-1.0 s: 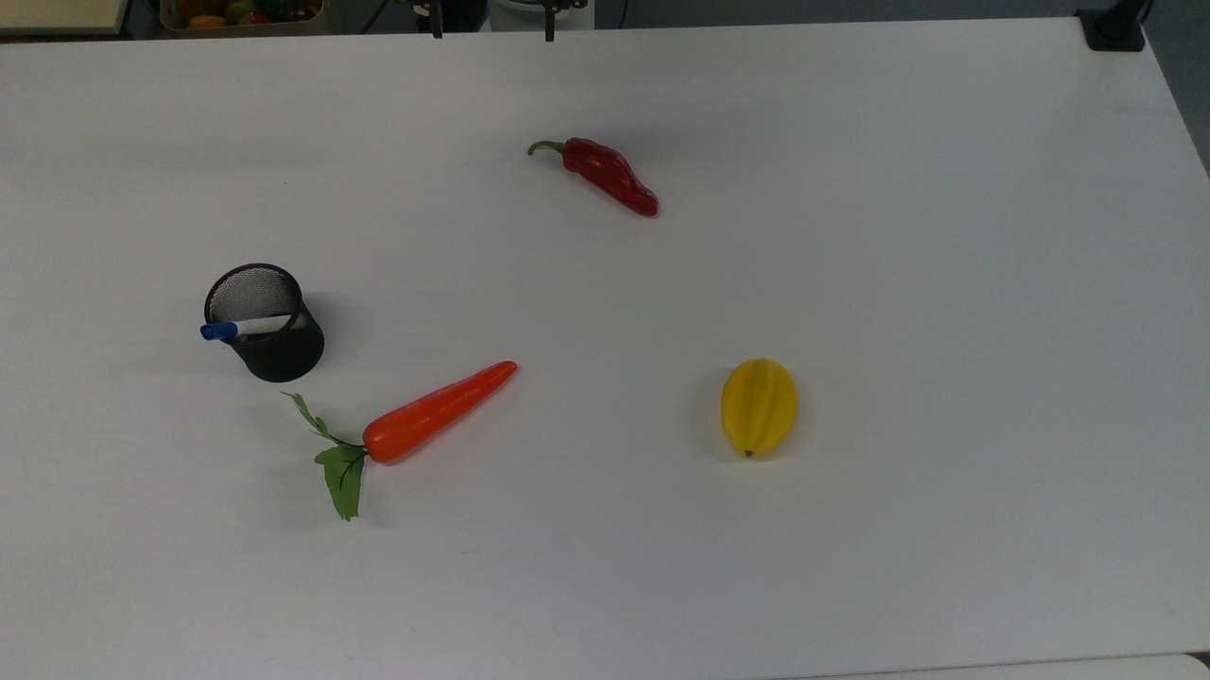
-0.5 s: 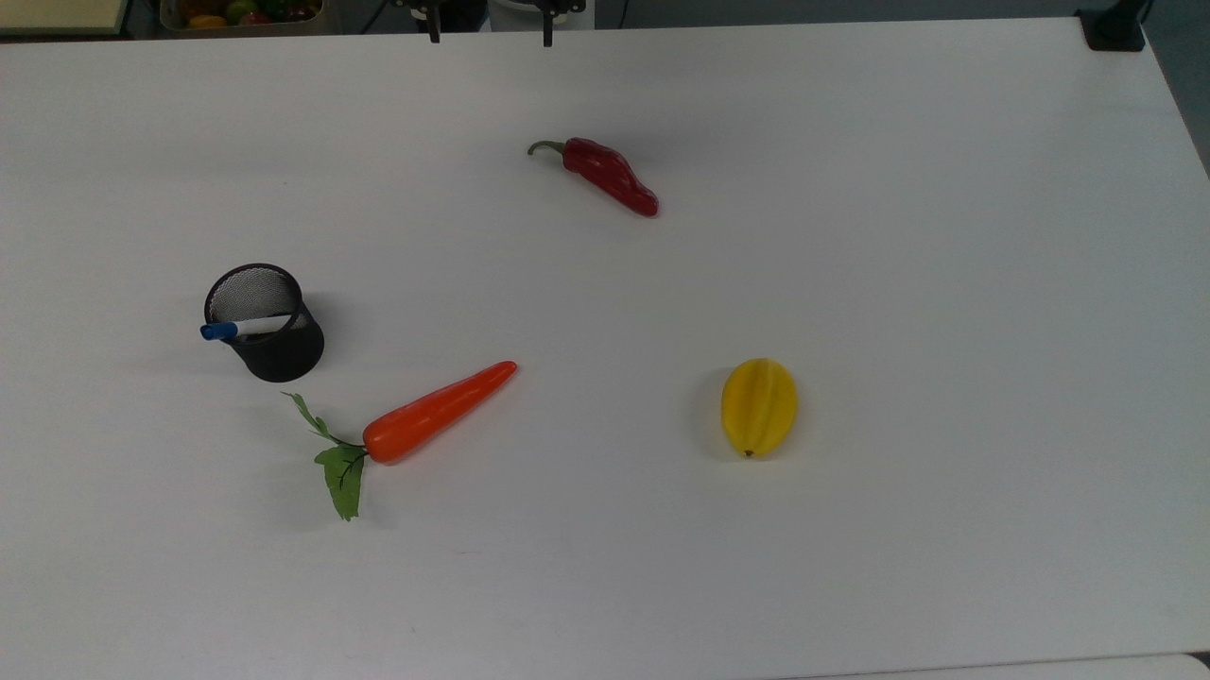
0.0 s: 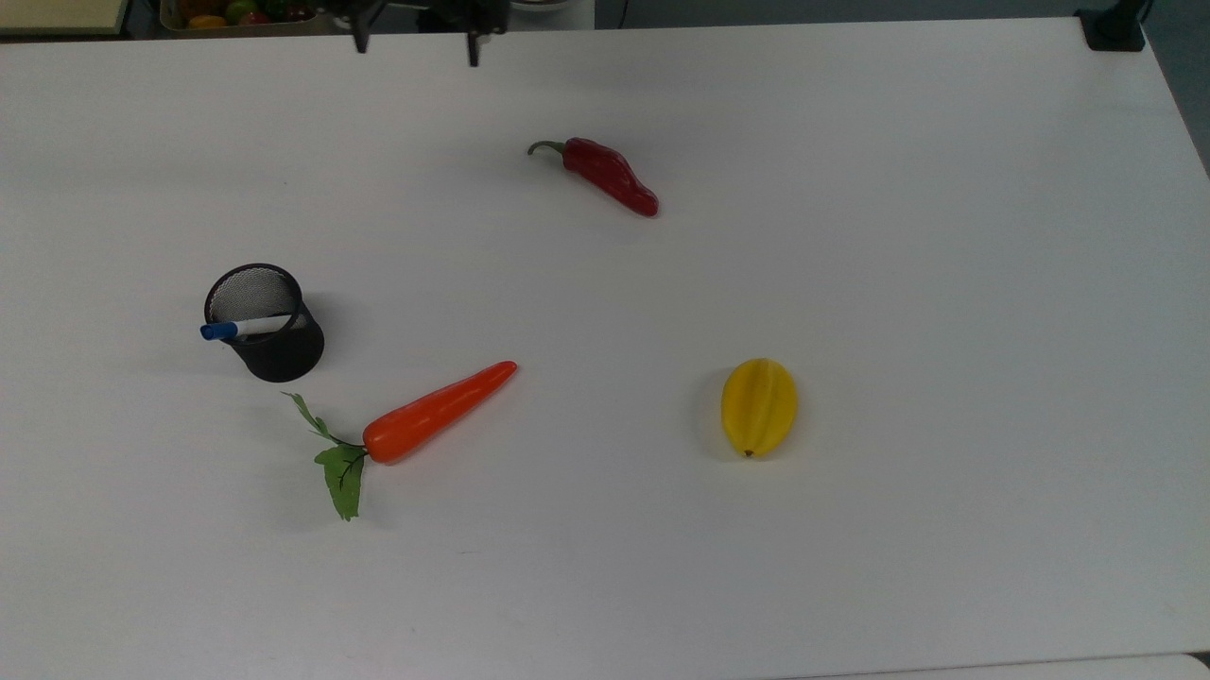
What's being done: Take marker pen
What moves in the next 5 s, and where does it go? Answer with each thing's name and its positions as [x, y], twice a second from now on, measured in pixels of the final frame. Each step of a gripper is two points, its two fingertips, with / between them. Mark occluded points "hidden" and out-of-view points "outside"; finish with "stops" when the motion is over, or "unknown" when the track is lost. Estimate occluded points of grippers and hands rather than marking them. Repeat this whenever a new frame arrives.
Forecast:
white marker with blue cap: [250, 327] [250, 327] [250, 327] [250, 327] [250, 327] [247, 325] [210, 304] [222, 262] [373, 232] [504, 199] [524, 205]
gripper: [369, 48]/[470, 61] [239, 97]/[335, 122] [182, 199]/[267, 235] [175, 293]/[244, 328] [196, 333]/[231, 351] [204, 339]/[220, 347] [166, 321]/[183, 329] [128, 254]/[147, 262] [338, 249]/[357, 255] [499, 241]/[518, 243] [517, 257]/[536, 259]

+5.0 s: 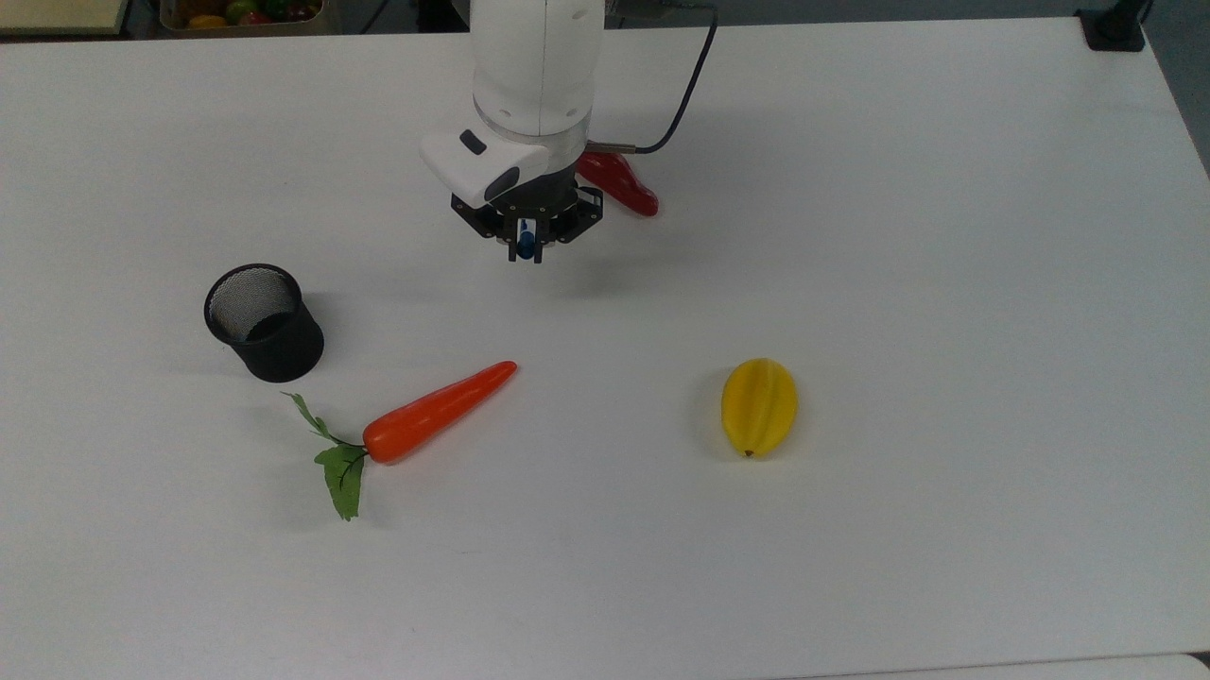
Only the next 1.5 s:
white marker with blue cap: [526, 206] [532, 219] [541, 283] [541, 283]
gripper: [516, 257]/[536, 259] [524, 266]/[545, 267] [499, 262]/[575, 266] [474, 185]/[569, 191]

